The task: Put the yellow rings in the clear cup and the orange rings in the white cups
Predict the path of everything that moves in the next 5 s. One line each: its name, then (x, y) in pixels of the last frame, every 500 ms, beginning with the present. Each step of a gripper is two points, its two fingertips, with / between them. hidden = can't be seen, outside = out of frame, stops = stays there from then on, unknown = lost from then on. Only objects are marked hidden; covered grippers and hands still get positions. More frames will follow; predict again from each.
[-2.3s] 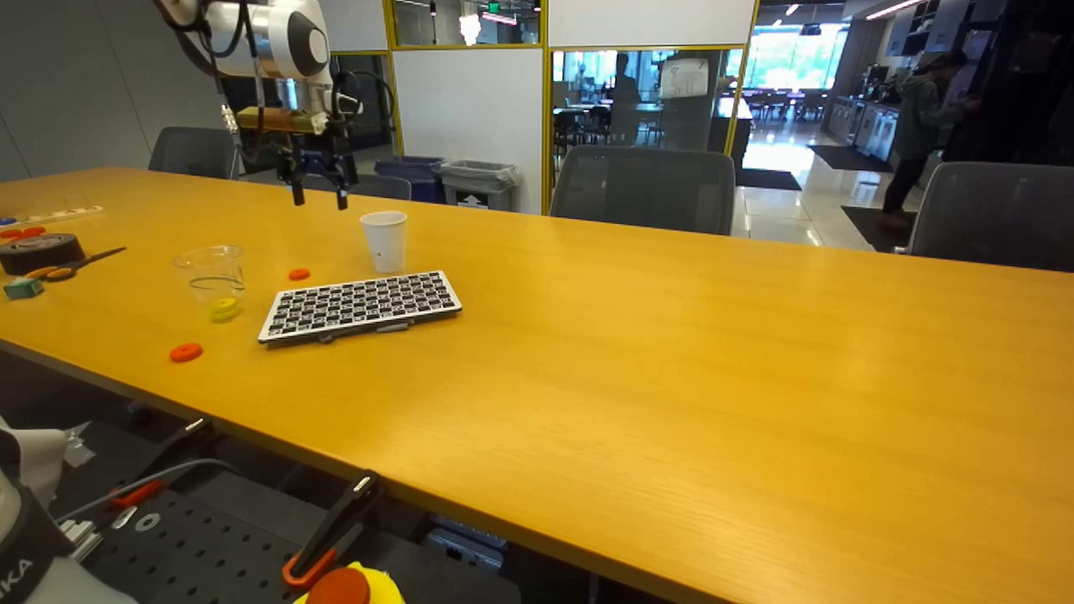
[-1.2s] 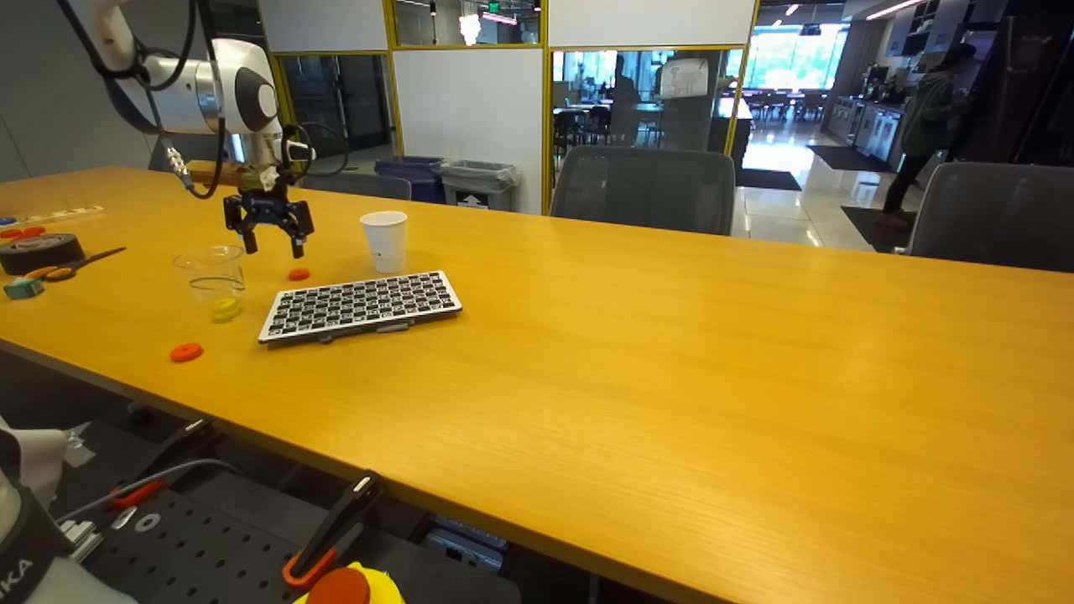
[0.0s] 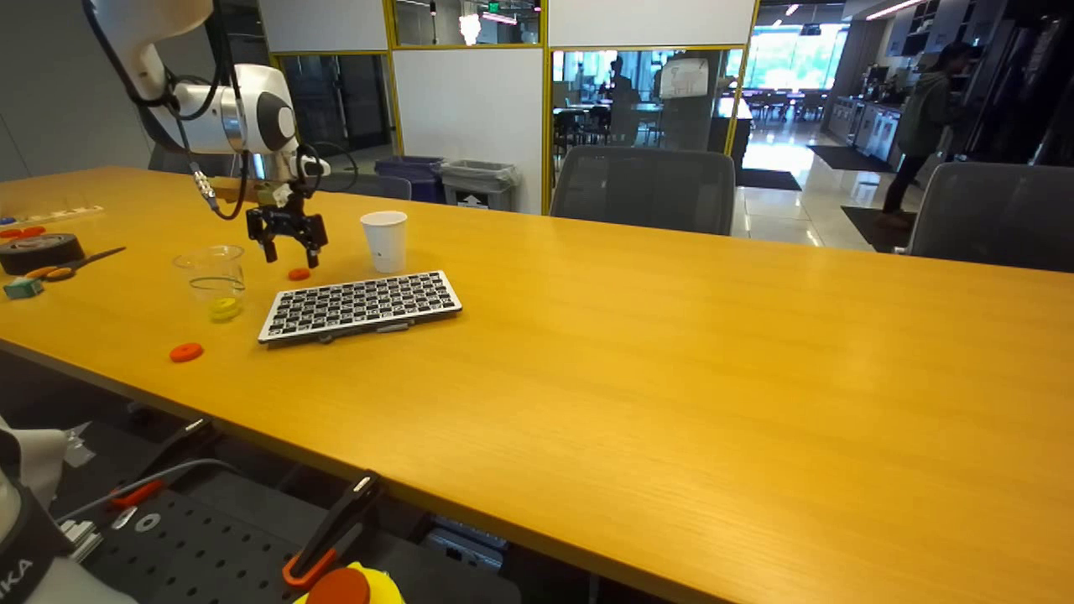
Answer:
orange ring: (299, 273) (299, 273) (299, 273) (299, 273) (310, 240) (320, 206) hidden hidden hidden hidden hidden
gripper: (314, 265)/(275, 261) (318, 273)/(280, 268) (316, 274)/(285, 270) (310, 277)/(293, 274) (319, 256)/(302, 254) (335, 206)/(318, 205) (365, 204)/(349, 203) (381, 212)/(366, 212) (394, 212)/(370, 212) (401, 201)/(369, 202) (381, 197)/(344, 199)

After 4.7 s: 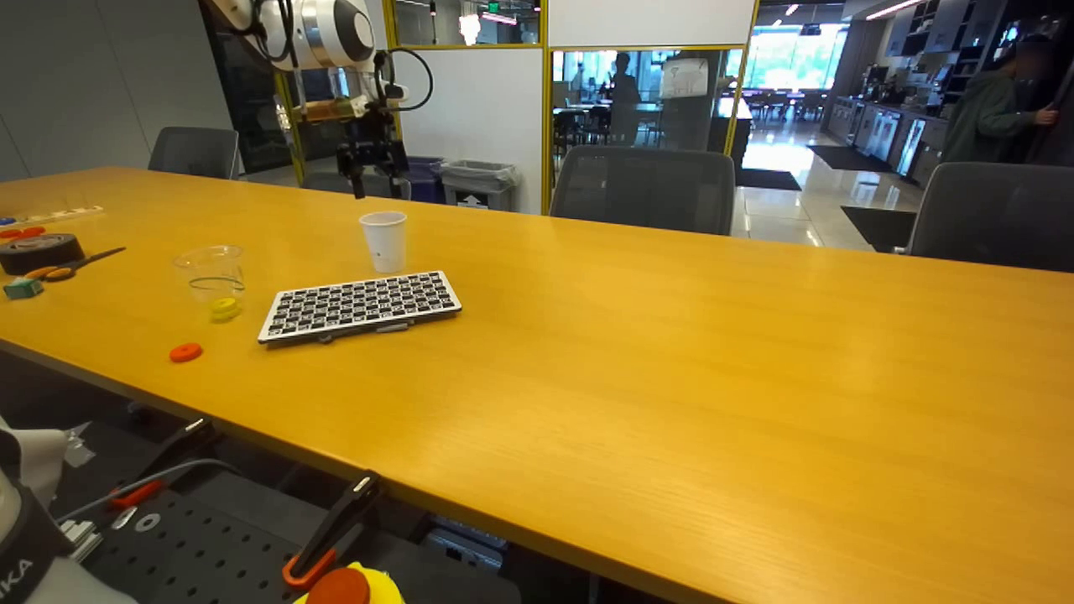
gripper: (398, 197)/(364, 198) (375, 200)/(337, 202) (371, 225)/(329, 224) (336, 277)/(288, 276) (291, 292)/(234, 292) (251, 291)/(187, 295) (242, 284)/(175, 286) (235, 278)/(168, 277) (255, 269)/(192, 265) (266, 270)/(209, 262) (239, 291)/(185, 281)

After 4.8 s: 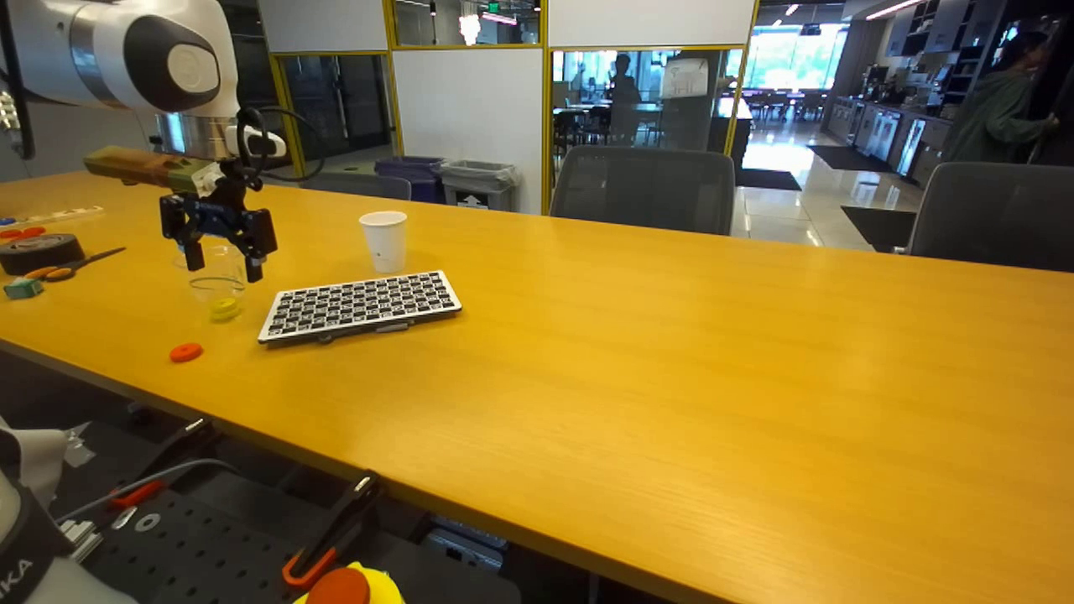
orange ring: (186, 352) (186, 352) (186, 352) (186, 352) (186, 352) (186, 352) (186, 352) (188, 348) (217, 309) (247, 271) (297, 233)
gripper: (255, 278)/(200, 268) (208, 313)/(151, 305) (201, 322)/(146, 315) (212, 330)/(160, 324) (210, 343)/(159, 336) (208, 352)/(158, 345) (207, 352)/(175, 347) (205, 348)/(183, 345) (237, 322)/(218, 317) (263, 270)/(245, 268) (314, 209)/(297, 209)

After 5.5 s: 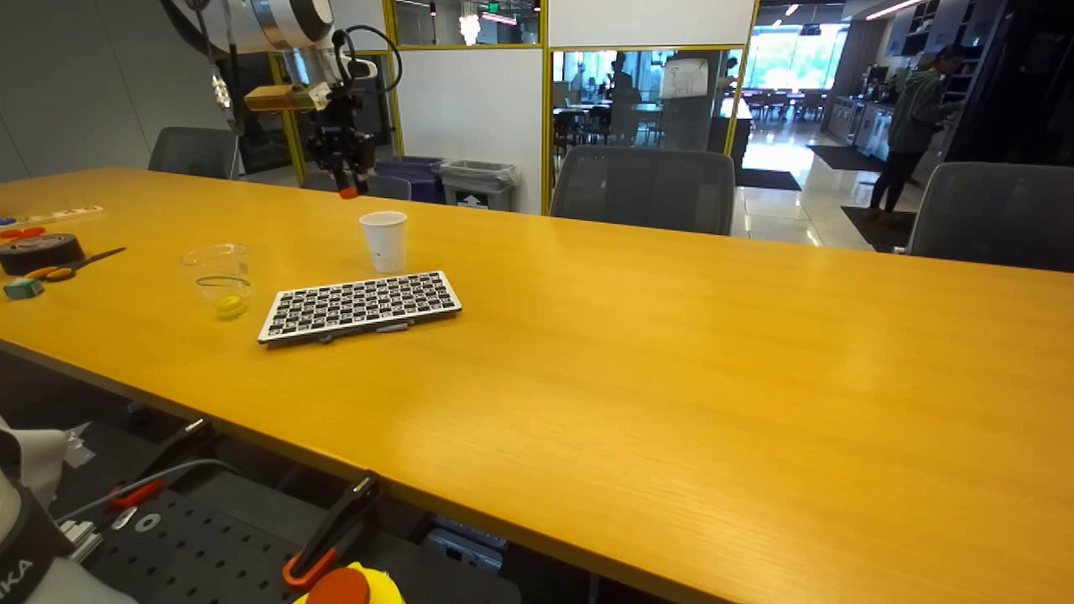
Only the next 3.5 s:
orange ring: (351, 193) (373, 204) (378, 208) hidden hidden hidden hidden hidden
gripper: (365, 193)/(348, 192) (386, 206)/(370, 205) (393, 208)/(375, 207) (404, 195)/(370, 193) (403, 170)/(364, 171) (397, 179)/(351, 181) (400, 186)/(343, 186) (389, 202)/(319, 198)

